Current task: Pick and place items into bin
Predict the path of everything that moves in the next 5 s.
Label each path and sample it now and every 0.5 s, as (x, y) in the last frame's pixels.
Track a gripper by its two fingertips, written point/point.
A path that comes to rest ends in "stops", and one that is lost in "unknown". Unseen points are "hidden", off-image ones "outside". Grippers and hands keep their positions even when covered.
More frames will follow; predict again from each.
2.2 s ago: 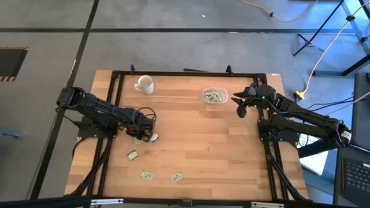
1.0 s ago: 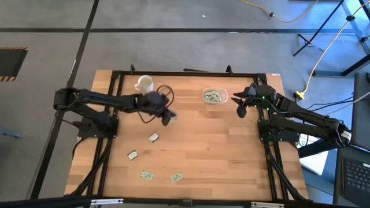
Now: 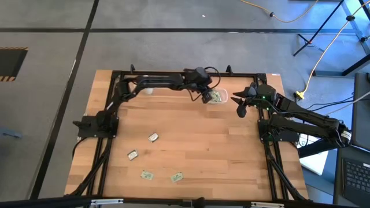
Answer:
small green packet: (153, 138) (153, 138) (153, 138) (153, 138) (153, 138) (153, 138) hidden hidden hidden (213, 91) (214, 95)
robot's left gripper: (212, 90)/(212, 90) (211, 92)/(212, 93) (201, 92)/(201, 96) (168, 118)/(168, 121) (153, 132)/(155, 135) (153, 135)/(155, 137) (154, 136)/(154, 137) (162, 133)/(162, 133) (202, 101)/(202, 101) (212, 87)/(212, 87) (213, 95)/(213, 95)

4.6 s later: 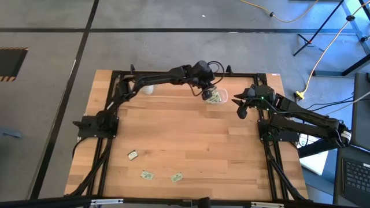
small green packet: (132, 155) (132, 155) (132, 155) (132, 155) (132, 155) hidden hidden hidden hidden (186, 125) (197, 95)
robot's left gripper: (213, 87)/(213, 87) (212, 95)/(212, 95) (210, 90)/(211, 93) (181, 108)/(182, 111) (152, 134)/(154, 137) (138, 150)/(140, 151) (135, 153)/(137, 154) (133, 155)/(134, 155) (139, 155)/(139, 155) (180, 134)/(180, 134) (195, 91)/(195, 91)

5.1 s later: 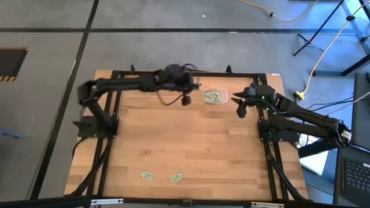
small green packet: (199, 87) (210, 92) (212, 93) stops
robot's left gripper: (198, 87)/(198, 87) (210, 84)/(210, 84) (211, 91)/(211, 92) (204, 90)/(204, 93) (175, 127)/(175, 130) (158, 154)/(158, 156) (153, 172)/(153, 174) (150, 172)/(149, 175) stops
robot's right gripper: (231, 98)/(233, 95) (231, 99)/(233, 95) (231, 99)/(233, 95) (232, 100)/(234, 96) (232, 101)/(234, 97) (232, 100)/(234, 97) (229, 100)/(230, 97) (218, 114)/(217, 109) (209, 130)/(208, 124) (193, 164)/(191, 159) (183, 179)/(181, 174)

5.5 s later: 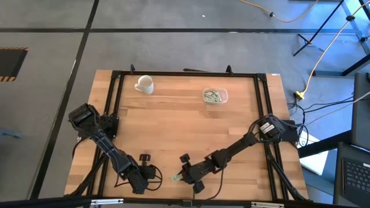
small green packet: hidden hidden (180, 120) (196, 105) (206, 96) (203, 94) (207, 96) stops
robot's left gripper: (150, 175)/(150, 175) (160, 165)/(160, 165) (181, 130)/(181, 130) (196, 104)/(196, 104) (206, 94)/(206, 94) (200, 93)/(200, 93) (205, 102)/(205, 102) (209, 97)/(209, 97) (210, 97)/(210, 97) (210, 95)/(210, 96) (207, 91)/(206, 95)
robot's right gripper: (180, 180)/(177, 176) (181, 178)/(179, 173) (184, 170)/(183, 165) (188, 169)/(189, 164) (194, 171)/(195, 166) (198, 170)/(200, 165) (204, 162)/(207, 158) (209, 158)/(212, 155) stops

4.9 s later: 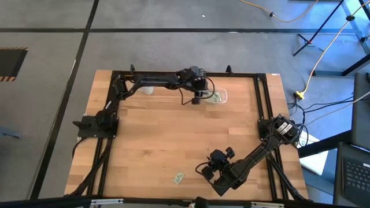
small green packet: (179, 177) (179, 177) (179, 177) (179, 177) (179, 178) (180, 174) (180, 174) (178, 173) (177, 172) (183, 153) (189, 134)
robot's left gripper: (209, 90)/(208, 94) (192, 107)/(190, 110) (169, 111)/(168, 114) (160, 114)/(159, 117) stops
robot's right gripper: (207, 157)/(211, 154) (200, 162)/(203, 158) (182, 170)/(182, 165) (179, 180)/(179, 175) (182, 177)/(182, 174) (184, 172)/(183, 170) (182, 171)/(182, 169) (180, 171)/(180, 169) (180, 170)/(179, 166) (181, 166)/(181, 165) (181, 161)/(181, 160)

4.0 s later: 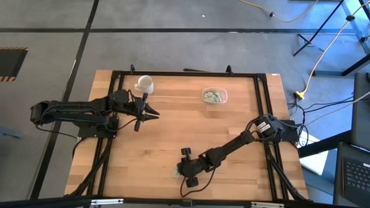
small green packet: (177, 172) (183, 153) (189, 134) (195, 114) (213, 97) (213, 96) (213, 96) hidden hidden hidden (215, 94)
robot's left gripper: (160, 114)/(159, 117) (160, 114)/(159, 117) (160, 114)/(159, 117) (159, 111)/(159, 113) (150, 105)/(150, 108) (144, 105)/(144, 108) stops
robot's right gripper: (180, 170)/(179, 166) (181, 166)/(181, 165) (181, 161)/(181, 160) (210, 110)/(210, 110) (214, 98)/(215, 97) (218, 97)/(218, 96) (218, 96)/(218, 96) (211, 93)/(213, 91) (209, 98)/(211, 96) (211, 95)/(213, 93) (216, 91)/(218, 89)

